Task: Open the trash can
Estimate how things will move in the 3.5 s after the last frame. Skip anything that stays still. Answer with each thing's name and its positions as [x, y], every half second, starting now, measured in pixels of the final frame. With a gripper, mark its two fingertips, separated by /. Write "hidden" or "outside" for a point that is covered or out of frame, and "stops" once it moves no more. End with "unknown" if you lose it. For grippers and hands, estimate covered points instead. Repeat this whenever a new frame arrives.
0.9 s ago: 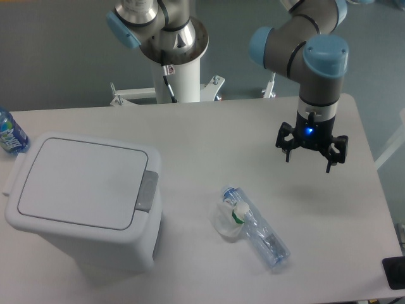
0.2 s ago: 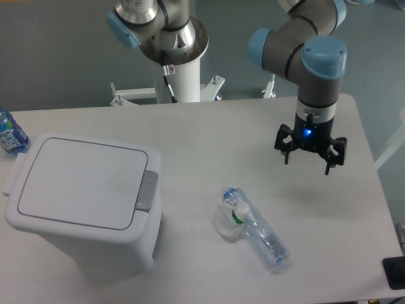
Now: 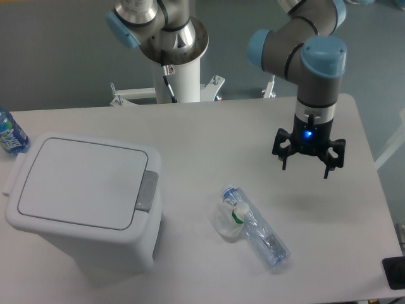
white trash can lid: [82, 183] [82, 183] [82, 183] [82, 183] [82, 183] [82, 183] [59, 170] [29, 154]
gripper: [324, 177]/[285, 169] [317, 191]/[274, 189] [284, 203]/[236, 198] [212, 200]/[163, 191] [202, 202]/[154, 192] [204, 206]/[156, 196] [201, 207]/[154, 197] [252, 201]/[201, 194]

